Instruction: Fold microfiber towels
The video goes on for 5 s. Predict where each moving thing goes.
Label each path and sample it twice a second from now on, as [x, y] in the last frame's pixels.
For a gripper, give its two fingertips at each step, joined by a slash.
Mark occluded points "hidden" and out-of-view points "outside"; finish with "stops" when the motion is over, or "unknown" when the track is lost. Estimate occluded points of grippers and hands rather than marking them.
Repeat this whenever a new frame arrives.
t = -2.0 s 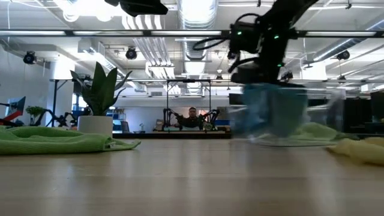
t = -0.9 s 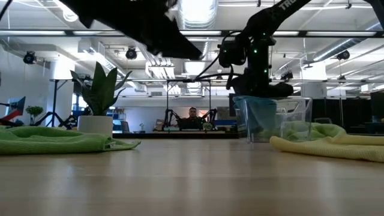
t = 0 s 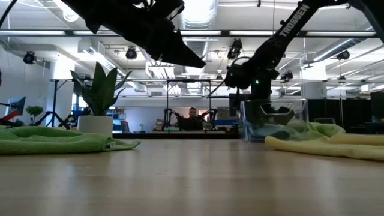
blue microfiber towel: [268, 131] [268, 132] [268, 133] [275, 133] [278, 134] [278, 134] [278, 134] [278, 134] [263, 134] [227, 134] [202, 134]
clear plastic bin: [274, 121] [272, 121] [272, 121] [274, 121] [275, 121] [275, 121] [275, 121] [275, 121] [264, 121] [228, 121] [203, 121]
yellow microfiber towel: [331, 147] [330, 147] [330, 147] [331, 147] [331, 147] [331, 147] [331, 147] [331, 147] [328, 147] [315, 148] [306, 148]
robot's left gripper: [203, 66]/[205, 67] [202, 61]/[204, 61] [197, 62]/[198, 62] [191, 71]/[192, 71] [192, 71]/[192, 71] [192, 61]/[193, 60] [172, 43]/[172, 37] [167, 47]/[166, 41] [167, 47]/[166, 41] [167, 47]/[166, 41] [165, 51]/[164, 45]
robot's right gripper: [259, 129]/[259, 129] [259, 115]/[253, 112] [253, 119]/[252, 121] [277, 134]/[271, 135] [255, 128]/[251, 128] [257, 119]/[252, 119] [280, 78]/[273, 76] [303, 99]/[298, 96] [297, 122]/[291, 121] [252, 123]/[248, 120] [223, 115]/[219, 112]

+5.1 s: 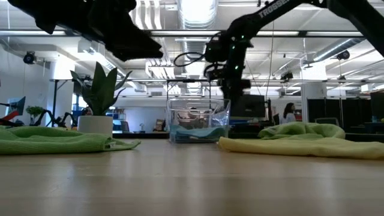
robot's left gripper: [163, 57]/[162, 50] [173, 111]/[177, 111] [178, 110]/[183, 110] [177, 111]/[182, 112] [181, 81]/[185, 79] outside outside outside outside outside [205, 80]/[204, 68]
robot's right gripper: [229, 109]/[225, 108] [274, 89]/[269, 93] [255, 110]/[246, 114] [295, 163]/[273, 162] [280, 94]/[261, 101] [205, 8]/[198, 24] [182, 25]/[184, 35] [189, 42]/[192, 46] [176, 85]/[179, 84] [178, 82]/[178, 82] [198, 47]/[198, 47]

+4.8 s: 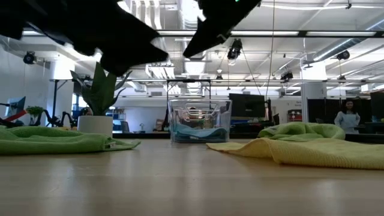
yellow microfiber towel: [306, 152] [306, 152] [306, 152] [306, 152] [270, 150] [248, 149] [246, 149] [245, 143] [240, 137] [235, 131] [232, 127]
robot's left gripper: [170, 58]/[162, 41] [235, 106]/[238, 103] [244, 128]/[250, 131] [269, 149]/[273, 159] [179, 101]/[179, 101] [145, 110]/[145, 110] [144, 114]/[144, 114] [147, 102]/[142, 98] [125, 129]/[118, 124] [136, 80]/[143, 75] [193, 93]/[214, 92]
robot's right gripper: [186, 57]/[186, 57] [232, 45]/[232, 45] [295, 49]/[295, 49] [314, 43]/[314, 43] [318, 46]/[314, 48] [351, 115]/[309, 113] [353, 154]/[324, 149] [317, 91]/[317, 91] [284, 64]/[284, 64] [260, 69]/[260, 69] [257, 87]/[257, 87]

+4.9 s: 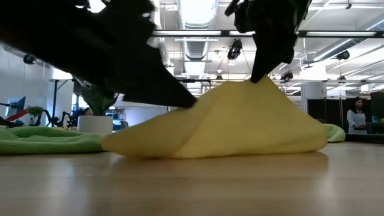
yellow microfiber towel: [231, 126] [236, 130] [242, 134] [246, 137] [246, 137] [247, 137] [230, 111] [211, 57] [222, 93] [234, 131] [236, 138]
robot's left gripper: [182, 101]/[198, 102] [158, 103]/[176, 110] [134, 104]/[121, 117] [139, 116]/[126, 129] [141, 138]/[124, 153] [144, 145]/[141, 147] [164, 62]/[164, 62] outside [164, 56]/[164, 56] [174, 115]/[174, 115] [169, 120]/[169, 120]
robot's right gripper: [255, 82]/[255, 82] [271, 98]/[271, 98] [277, 101]/[277, 101] [276, 101]/[276, 101] [276, 101]/[276, 101] [276, 100]/[276, 100] [274, 60]/[274, 60] outside [295, 41]/[295, 41] [275, 100]/[275, 100] [287, 111]/[287, 111]

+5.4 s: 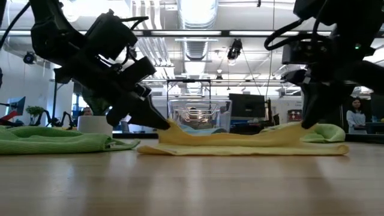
yellow microfiber towel: [240, 143] [240, 139] [239, 136] [241, 137] [242, 140] [243, 143] [244, 145] [257, 146] [272, 148] [282, 149] [282, 149]
robot's left gripper: [169, 128]/[169, 128] [172, 115]/[172, 115] [170, 111]/[171, 111] [158, 129]/[158, 129] [155, 133]/[155, 133] [169, 102]/[166, 99] [172, 123]/[171, 123] [169, 121]/[164, 117] [181, 146]/[179, 146] [159, 110]/[147, 101] [205, 138]/[206, 139]
robot's right gripper: [304, 127]/[304, 127] [305, 115]/[305, 115] [293, 106]/[293, 106] [328, 119]/[328, 119] [326, 119]/[323, 119] [333, 105]/[316, 107] [266, 115]/[265, 109] [299, 121]/[283, 120] [312, 147]/[300, 143] [321, 146]/[309, 138] [319, 126]/[309, 125]

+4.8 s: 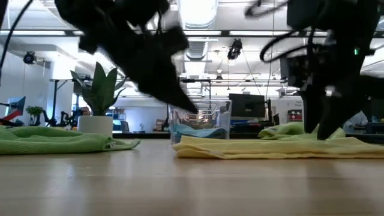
yellow microfiber towel: [282, 149] [281, 150] [285, 149] [285, 149] [299, 151] [300, 151] [298, 151] stops
robot's left gripper: [197, 116]/[197, 116] [190, 154]/[189, 155] [218, 100]/[222, 96] [253, 143]/[259, 146] [245, 140]/[251, 141] [243, 119]/[249, 117] [240, 115]/[245, 113] [234, 122]/[240, 120] stops
robot's right gripper: [322, 139]/[309, 132] [348, 156]/[332, 151] [301, 107]/[292, 103] [328, 147]/[311, 146] [378, 128]/[354, 128] [368, 127]/[335, 125] [357, 147]/[336, 141] [350, 143]/[347, 142] [354, 159]/[332, 152] [320, 132]/[320, 132] [335, 93]/[335, 93]

